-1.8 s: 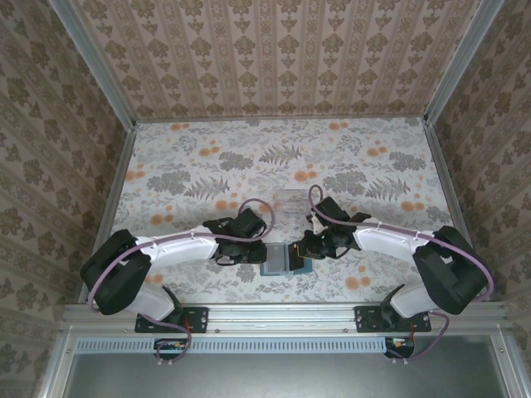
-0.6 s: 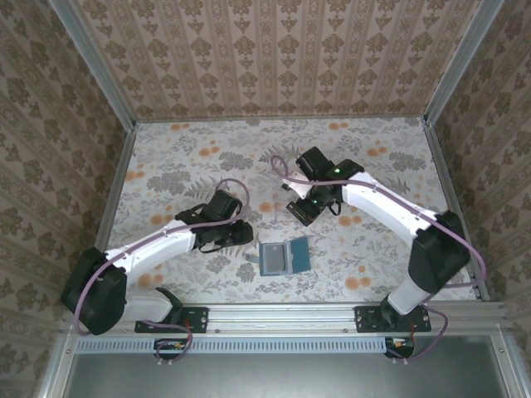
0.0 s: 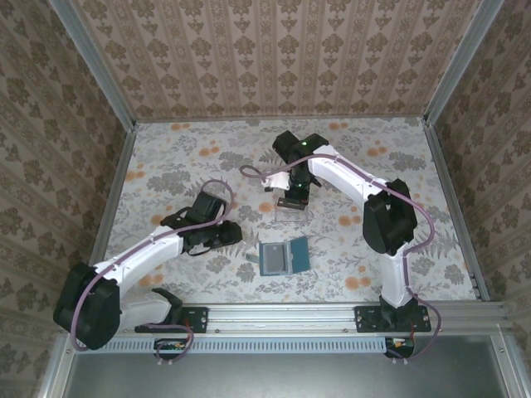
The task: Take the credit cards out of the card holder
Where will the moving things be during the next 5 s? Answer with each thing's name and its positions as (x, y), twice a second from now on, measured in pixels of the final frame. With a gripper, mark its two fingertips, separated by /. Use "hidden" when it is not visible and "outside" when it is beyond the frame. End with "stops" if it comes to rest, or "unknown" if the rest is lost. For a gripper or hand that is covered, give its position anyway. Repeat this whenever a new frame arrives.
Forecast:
robot's left gripper: (231, 238)/(239, 236) (230, 237)/(238, 235) (229, 237)/(238, 235) (229, 239)/(237, 236) (229, 238)/(237, 236) (237, 233)/(245, 231) (257, 245)/(261, 245) (255, 253)/(257, 253) (250, 259)/(251, 259) (251, 252)/(253, 252) (252, 262)/(253, 262)
robot's right gripper: (293, 201)/(293, 201) (294, 204)/(294, 204) (293, 211)/(293, 209) (292, 201)/(292, 198) (292, 202)/(292, 200) (291, 190)/(292, 187) (299, 199)/(303, 196) (296, 222)/(299, 222) (280, 240)/(284, 241) (278, 246)/(282, 247) (276, 247)/(280, 247)

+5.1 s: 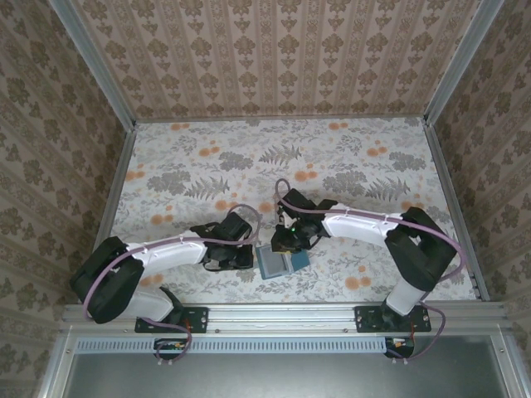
robot's left gripper: (248, 264)/(250, 264) (250, 262)/(252, 261) (249, 261)/(250, 261) (249, 261)/(250, 261) (247, 260)/(248, 260) (252, 249)/(255, 249) (264, 250)/(266, 250) (267, 256)/(267, 256) stops
robot's right gripper: (274, 250)/(278, 251) (263, 259)/(270, 259) (273, 256)/(286, 256) (292, 251)/(308, 248) (302, 255)/(317, 251) (302, 253)/(316, 250) (286, 248)/(291, 248) (274, 248)/(280, 249) (276, 253)/(281, 253) (276, 251)/(284, 252) (279, 253)/(288, 254)

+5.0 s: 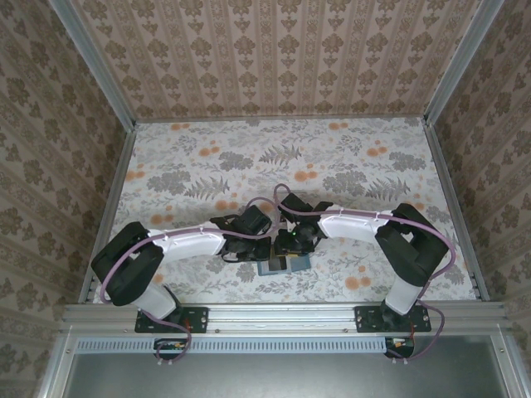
black credit card: (277, 256) (278, 256) (279, 255) (283, 255) (290, 254) (297, 241) (298, 225) (294, 215) (292, 208) stops
robot's left gripper: (266, 256)/(267, 256) (269, 255)/(269, 255) (269, 255)/(270, 255) (265, 256)/(266, 256) (261, 257)/(262, 257) (253, 246)/(256, 246) (234, 241)/(239, 240) (225, 246)/(230, 245) stops
robot's right gripper: (279, 253)/(288, 254) (278, 255)/(285, 256) (280, 252)/(283, 252) (286, 252)/(287, 252) (292, 250)/(293, 250) (301, 239)/(301, 239) (300, 222)/(300, 222) (294, 209)/(294, 209) (292, 201)/(292, 201) (293, 209)/(293, 208) (294, 196)/(294, 193)

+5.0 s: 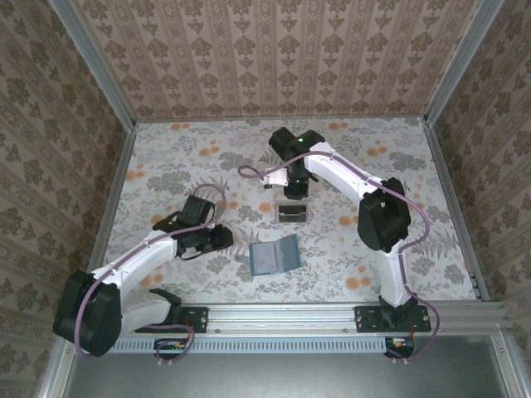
robot's left gripper: (225, 242)/(231, 241) (242, 248)/(246, 248) (249, 254)/(251, 254) (253, 255)/(254, 255) (256, 255)/(257, 255) (255, 259)/(256, 259) (254, 257)/(255, 257) (251, 263)/(252, 263) stops
robot's right gripper: (294, 196)/(294, 193) (292, 201)/(296, 198) (289, 220)/(292, 220) (281, 233)/(286, 234) (279, 239)/(283, 240) (275, 246)/(280, 247) (272, 250)/(277, 250) (267, 256)/(272, 256) (263, 258)/(269, 258) (269, 256)/(281, 255) (277, 253)/(290, 251)

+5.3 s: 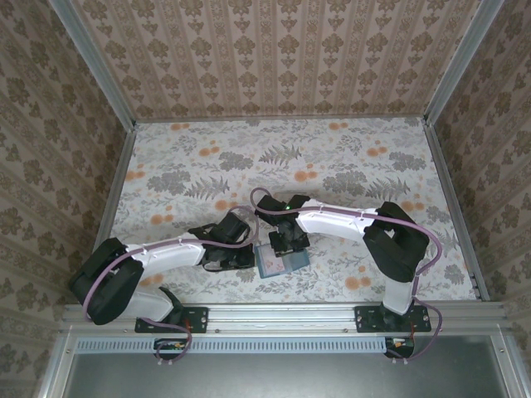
robot's left gripper: (250, 263)/(251, 263) (250, 263)/(251, 263) (251, 263)/(252, 262) (251, 261)/(252, 261) (248, 256)/(249, 256) (250, 250)/(251, 250) (252, 251)/(254, 251) (251, 255)/(253, 255) (250, 256)/(251, 256) stops
robot's right gripper: (282, 253)/(290, 251) (286, 252)/(288, 252) (292, 251)/(298, 250) (297, 253)/(307, 250) (297, 250)/(307, 247) (293, 248)/(304, 245) (282, 249)/(293, 247) (276, 249)/(286, 248) (274, 251)/(284, 250) (273, 254)/(282, 253) (261, 259)/(268, 258)

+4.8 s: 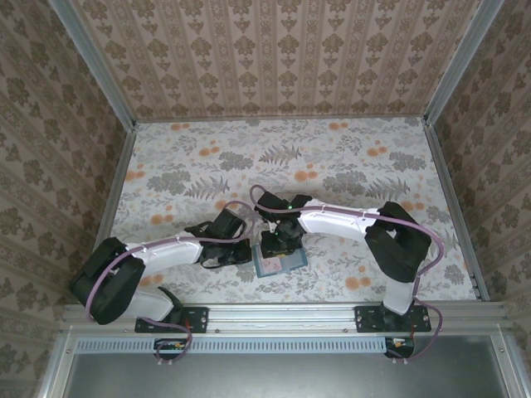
blue card holder: (280, 257) (280, 257) (284, 256) (288, 255) stops
robot's left gripper: (248, 258)/(249, 258) (248, 258)/(249, 257) (247, 257)/(248, 257) (247, 258)/(248, 257) (245, 256)/(246, 256) (260, 255)/(264, 255) (265, 253)/(269, 252) stops
robot's right gripper: (268, 256)/(276, 255) (258, 260)/(265, 259) (262, 257)/(273, 256) (272, 256)/(283, 253) (274, 251)/(285, 249) (292, 258)/(303, 258) (288, 253)/(296, 253) (283, 252)/(286, 253) stops

